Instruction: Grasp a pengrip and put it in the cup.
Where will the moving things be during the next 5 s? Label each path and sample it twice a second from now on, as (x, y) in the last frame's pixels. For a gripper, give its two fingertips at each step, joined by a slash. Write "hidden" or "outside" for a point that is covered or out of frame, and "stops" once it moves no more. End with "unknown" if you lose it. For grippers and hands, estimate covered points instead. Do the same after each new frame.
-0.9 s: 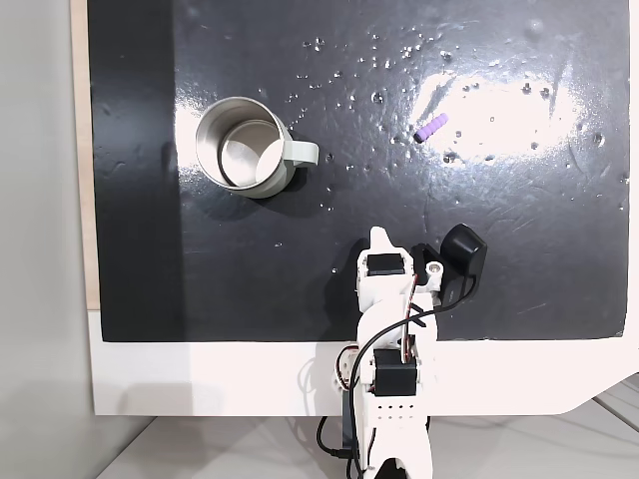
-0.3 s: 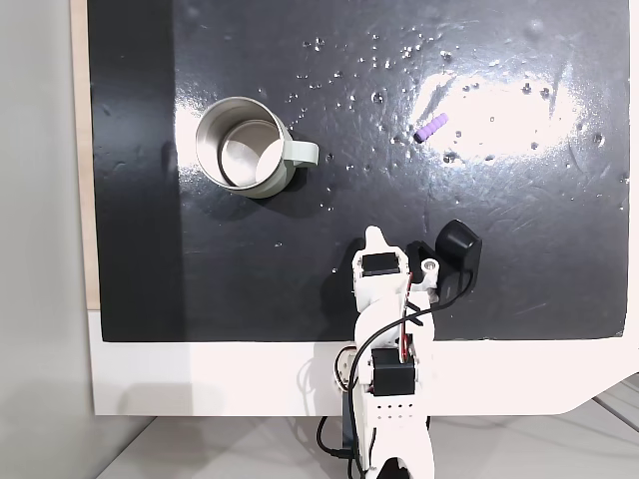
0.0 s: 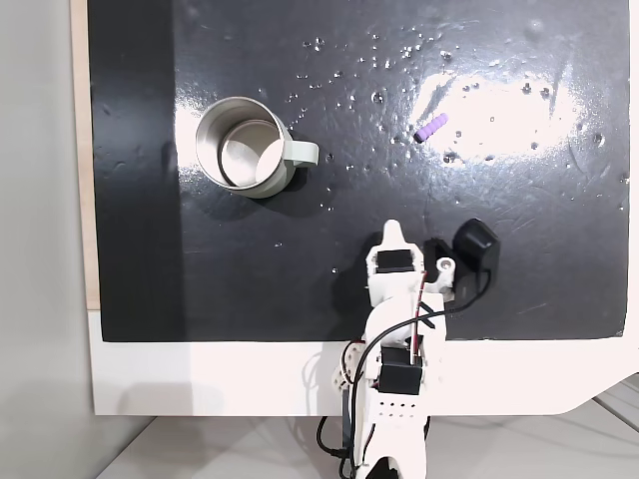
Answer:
gripper: (398, 224)/(398, 224) (443, 210)/(443, 210) (469, 184)/(469, 184) (485, 134)/(485, 134) (475, 96)/(475, 96) (459, 95)/(459, 95) (445, 119)/(445, 119) (443, 120)/(445, 102) (436, 137)/(434, 104) (427, 139)/(426, 132) (410, 144)/(410, 143)

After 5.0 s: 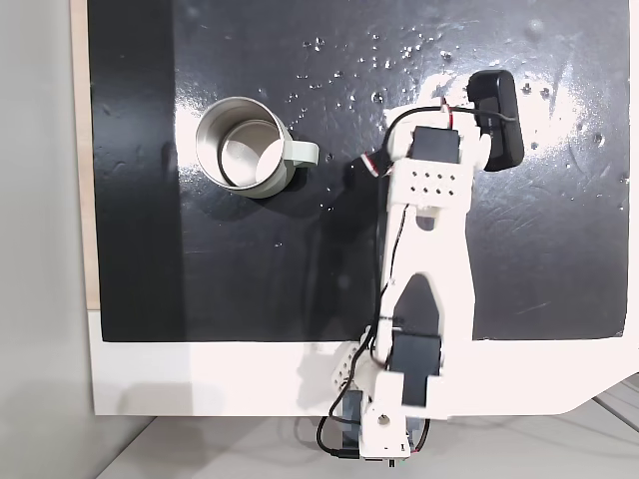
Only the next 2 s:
gripper: (410, 144)/(410, 143) (320, 134)/(319, 133) (259, 126)/(258, 125) (227, 118)/(226, 117) (227, 132)/(212, 103)

